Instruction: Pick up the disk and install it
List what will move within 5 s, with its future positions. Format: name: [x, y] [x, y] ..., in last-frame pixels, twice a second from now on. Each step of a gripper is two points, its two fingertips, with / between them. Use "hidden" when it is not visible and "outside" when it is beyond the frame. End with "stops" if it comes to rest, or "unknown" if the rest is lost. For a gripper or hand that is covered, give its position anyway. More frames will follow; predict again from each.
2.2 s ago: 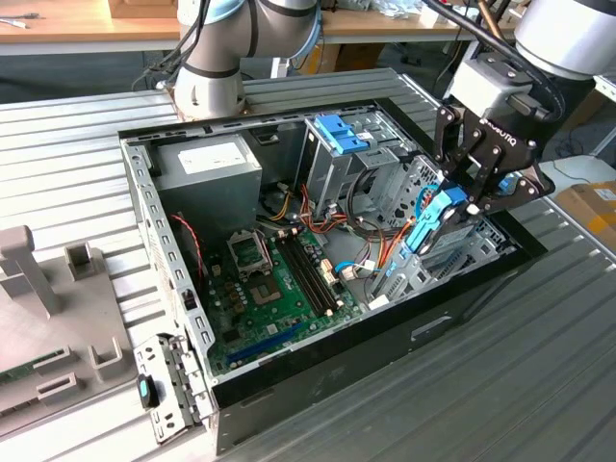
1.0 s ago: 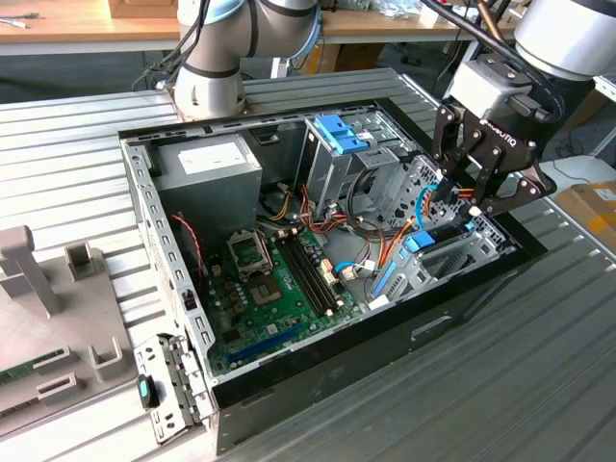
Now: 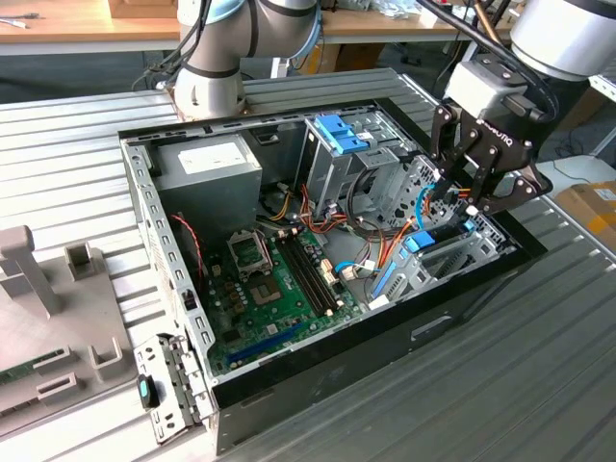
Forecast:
gripper: [440, 197]/[459, 218] [445, 204]/[453, 212] [448, 208]/[449, 208] [446, 212]/[446, 212] [441, 216]/[442, 216] [436, 223]/[437, 224] [432, 229]/[433, 229] [429, 234]/[429, 235] [428, 235]/[429, 236] [430, 233]/[431, 234] [439, 221]/[439, 221]

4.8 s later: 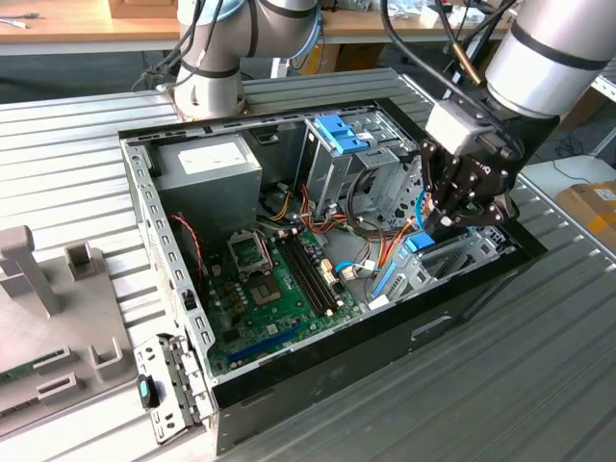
gripper: [435, 226]/[436, 226] [441, 217]/[441, 218] [442, 217]/[442, 217] [442, 216]/[442, 216] [442, 215]/[443, 216] [443, 215]/[443, 215] [443, 215]/[443, 215] [450, 211]/[450, 211] [466, 202]/[466, 202] [469, 200]/[469, 200] [477, 196]/[477, 196]

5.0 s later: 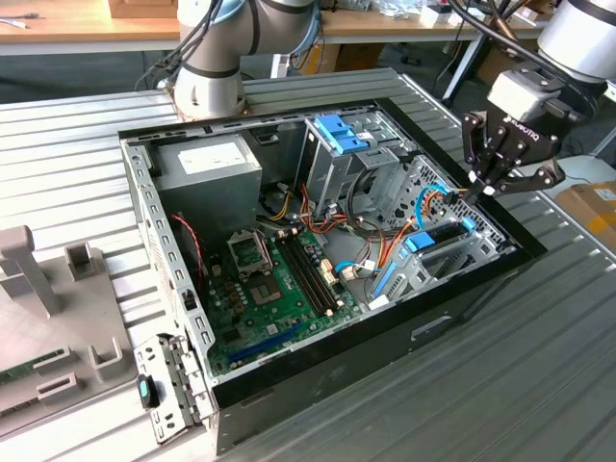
gripper: [477, 196]/[477, 196] [485, 191]/[485, 191] [485, 191]/[485, 191] [480, 189]/[481, 189] [478, 185]/[478, 185] [474, 183]/[481, 187] [469, 180]/[488, 190] [472, 186]/[492, 195] stops

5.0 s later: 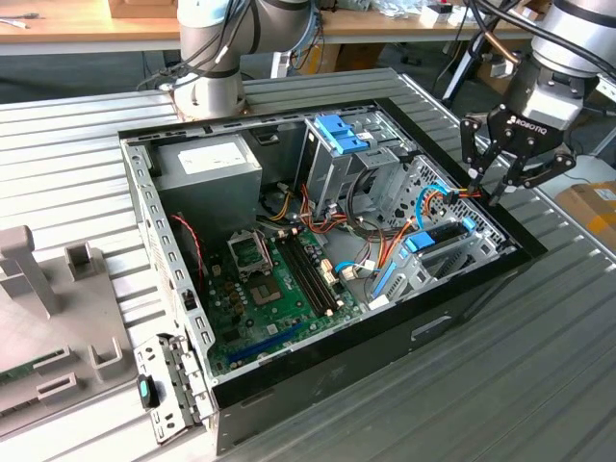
black power connector with coloured wires: [480, 193] [479, 194] [478, 195] [476, 195] [475, 194] [473, 195] [470, 197] [467, 198] [465, 199] stops
gripper: [474, 189]/[493, 197] [481, 192]/[486, 195] [481, 192]/[486, 195] [478, 193]/[483, 195] [477, 191]/[482, 194] [473, 193]/[478, 195] [471, 194]/[476, 197] [469, 195]/[474, 198] [466, 197]/[471, 200] stops

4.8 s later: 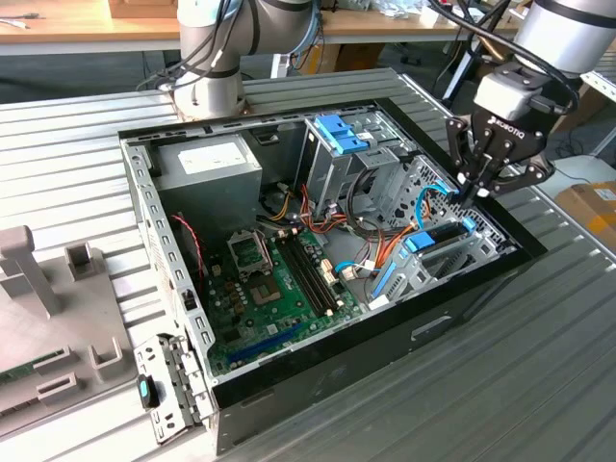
black power connector with coloured wires: [463, 200] [462, 201] [461, 201] [459, 204] [456, 209] [454, 214] [451, 219] [449, 221] stops
gripper: [464, 198]/[469, 201] [463, 199]/[467, 202] [462, 199]/[466, 203] [454, 202]/[458, 206] [449, 207]/[453, 211] [452, 215]/[456, 218] [451, 217]/[455, 220] stops

